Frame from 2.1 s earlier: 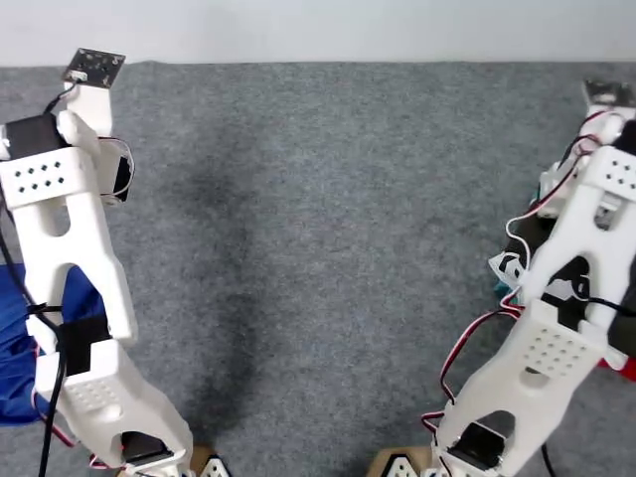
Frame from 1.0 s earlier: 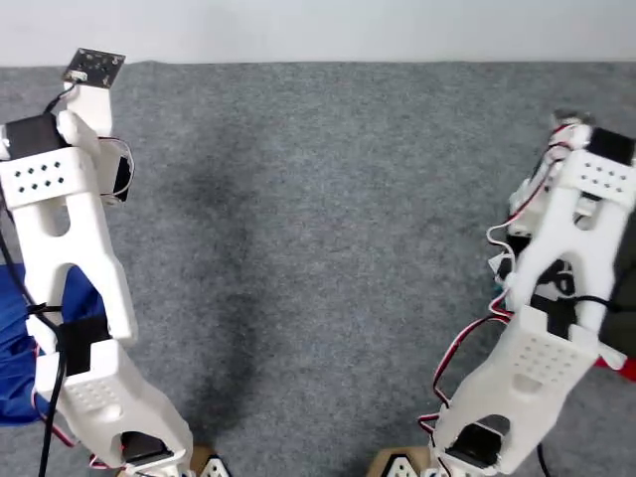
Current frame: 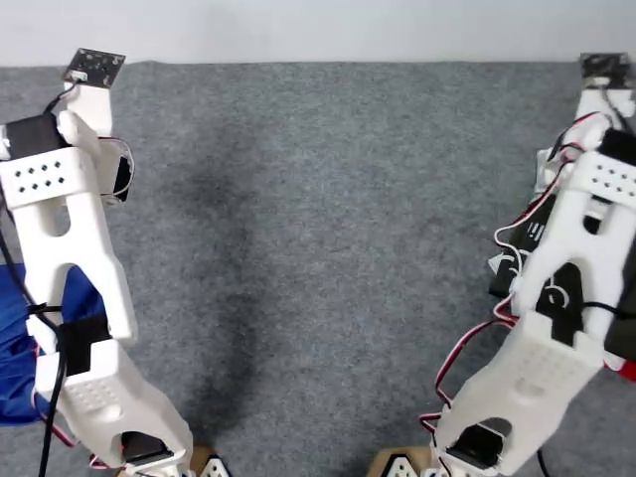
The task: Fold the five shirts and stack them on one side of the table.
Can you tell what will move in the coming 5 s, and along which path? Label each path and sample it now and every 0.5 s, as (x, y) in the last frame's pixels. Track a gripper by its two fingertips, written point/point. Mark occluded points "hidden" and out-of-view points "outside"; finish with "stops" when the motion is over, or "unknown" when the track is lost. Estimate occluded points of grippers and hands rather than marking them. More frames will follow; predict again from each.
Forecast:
blue T-shirt: (42, 336) (42, 336) (42, 336) (42, 336) (42, 336) (42, 336) (42, 336) (42, 316) (123, 280) (259, 241) (274, 247)
left gripper: (97, 207)/(117, 202) (103, 208)/(124, 204) (109, 209)/(130, 206) (87, 230)/(109, 224) (64, 252)/(88, 242) (42, 273)/(68, 260) (20, 318)/(39, 307) (20, 269)/(31, 264) (85, 224)/(94, 223) (203, 207)/(211, 210) (192, 239)/(208, 242)
right gripper: (545, 212)/(571, 219) (554, 213)/(582, 220) (564, 215)/(592, 222) (558, 223)/(585, 229) (551, 231)/(578, 236) (545, 238)/(570, 243) (515, 291)/(544, 297) (504, 320)/(534, 326) (498, 338)/(528, 341) (491, 350)/(523, 351) (438, 348)/(465, 342)

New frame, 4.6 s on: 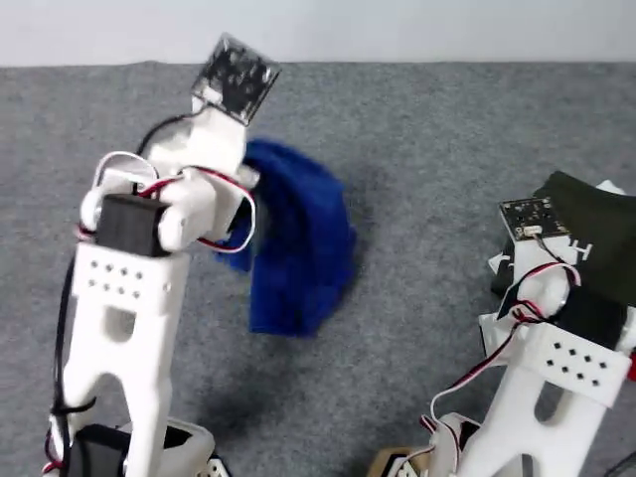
blue T-shirt: (286, 234) (271, 251) (256, 268) (247, 278) (249, 277) (250, 275) (231, 270) (211, 265) (203, 262) stops
left gripper: (227, 204)/(235, 208) (183, 248)/(201, 251) (140, 292)/(167, 294) (120, 318)/(149, 320) (133, 317)/(152, 319) (147, 316)/(156, 319) (109, 281)/(119, 282) (70, 246)/(82, 244) (38, 237)/(65, 229) (35, 241)/(65, 233) (35, 242)/(63, 234)
right gripper: (490, 353)/(522, 353) (425, 346)/(451, 339) (359, 340)/(380, 326) (321, 329)/(338, 313) (323, 313)/(338, 300) (325, 296)/(339, 287) (320, 276)/(336, 266) (315, 256)/(332, 245) (289, 301)/(311, 284) (267, 338)/(289, 318) (265, 326)/(279, 314)

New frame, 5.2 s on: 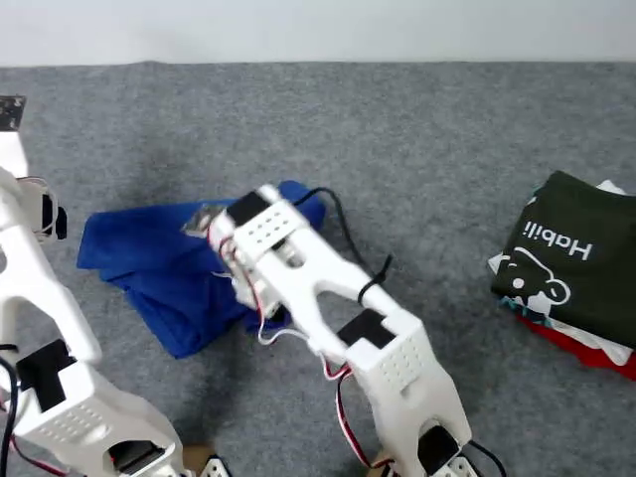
blue T-shirt: (203, 262) (218, 258) (227, 256) (229, 257) (231, 257) (234, 254) (237, 250) (239, 200) (242, 149) (253, 111) (286, 117)
left gripper: (35, 242)/(62, 236) (45, 242)/(77, 237) (73, 250)/(104, 249) (125, 269)/(150, 274) (177, 288)/(197, 299) (162, 260)/(176, 267) (147, 233)/(155, 236) (113, 146)/(121, 148) (79, 59)/(87, 60) (70, 12)/(78, 12) (91, 20)/(99, 22)
right gripper: (269, 318)/(278, 312) (330, 242)/(338, 236) (366, 196)/(374, 191) (368, 198)/(376, 193) (370, 199)/(378, 194) (371, 187)/(379, 182) (373, 175)/(381, 170) (426, 112)/(435, 111) (480, 50)/(490, 52) (512, 10)/(522, 14) (517, 3)/(527, 6)

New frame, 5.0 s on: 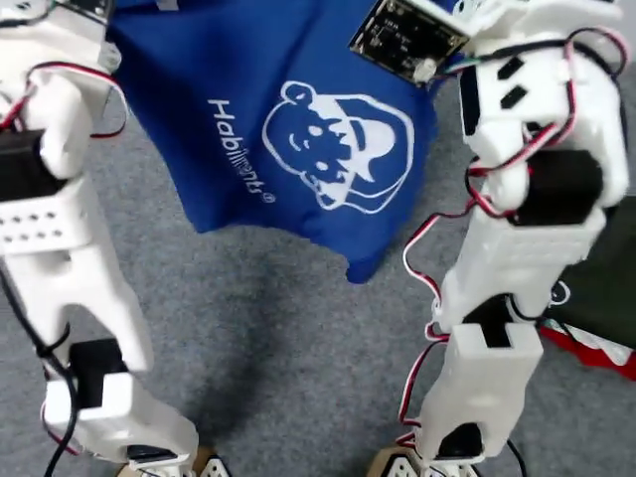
blue T-shirt: (286, 117) (298, 104) (292, 155) (286, 206) (286, 230) (289, 235) (290, 236) (290, 236) (290, 236) (273, 201) (273, 129)
left gripper: (91, 20)/(99, 22) (117, 30)/(125, 33) (128, 125)/(136, 128) (138, 220)/(146, 223) (143, 259)/(151, 262) (144, 261)/(152, 264) (144, 261)/(152, 264) (144, 261)/(152, 264) (144, 261)/(152, 264) (117, 165)/(125, 168) (81, 8)/(89, 10)
right gripper: (517, 3)/(527, 6) (489, 12)/(499, 15) (426, 124)/(440, 124) (363, 236)/(381, 234) (347, 290)/(370, 287) (362, 307)/(390, 302) (367, 312)/(390, 307) (369, 314)/(386, 310) (372, 316)/(382, 313) (405, 187)/(414, 183) (517, 10)/(527, 12)

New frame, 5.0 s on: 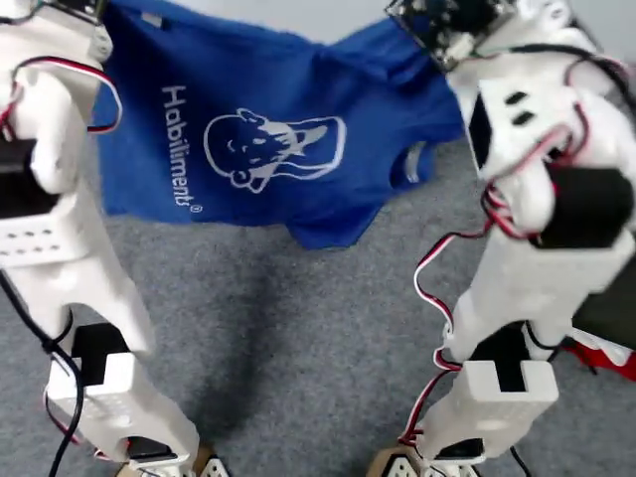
blue T-shirt: (273, 129) (303, 134) (295, 132) (302, 177) (296, 231) (292, 232) (279, 197) (269, 171) (270, 186) (268, 213) (272, 222)
left gripper: (81, 8)/(89, 10) (42, 15)/(52, 17) (0, 17)/(10, 17) (14, 69)/(24, 69) (82, 94)/(90, 98) (119, 120)/(126, 125) (99, 66)/(107, 69) (86, 31)/(94, 33) (99, 82)/(106, 86) (109, 155)/(116, 158) (116, 191)/(123, 189)
right gripper: (517, 10)/(527, 12) (542, 8)/(555, 8) (581, 17)/(595, 17) (593, 58)/(606, 58) (510, 31)/(522, 32) (422, 63)/(430, 65) (404, 30)/(413, 30) (389, 7)/(399, 7) (389, 42)/(397, 44) (394, 144)/(401, 142) (395, 191)/(402, 189)

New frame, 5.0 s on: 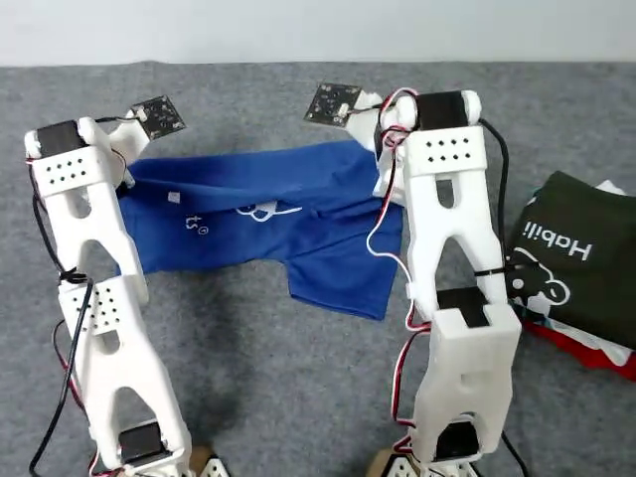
left gripper: (116, 191)/(123, 189) (108, 206)/(116, 203) (82, 199)/(100, 191) (88, 175)/(108, 175) (130, 208)/(150, 207) (123, 201)/(143, 201) (112, 192)/(131, 191) (101, 182)/(121, 180) (165, 162)/(185, 166) (247, 217)/(259, 227) (328, 291)/(330, 308)
right gripper: (395, 191)/(402, 189) (381, 231)/(390, 229) (371, 249)/(384, 246) (359, 246)/(383, 243) (355, 265)/(382, 261) (362, 298)/(383, 292) (335, 296)/(354, 289) (331, 279)/(350, 270) (421, 238)/(444, 226) (481, 258)/(505, 250) (527, 296)/(553, 292)

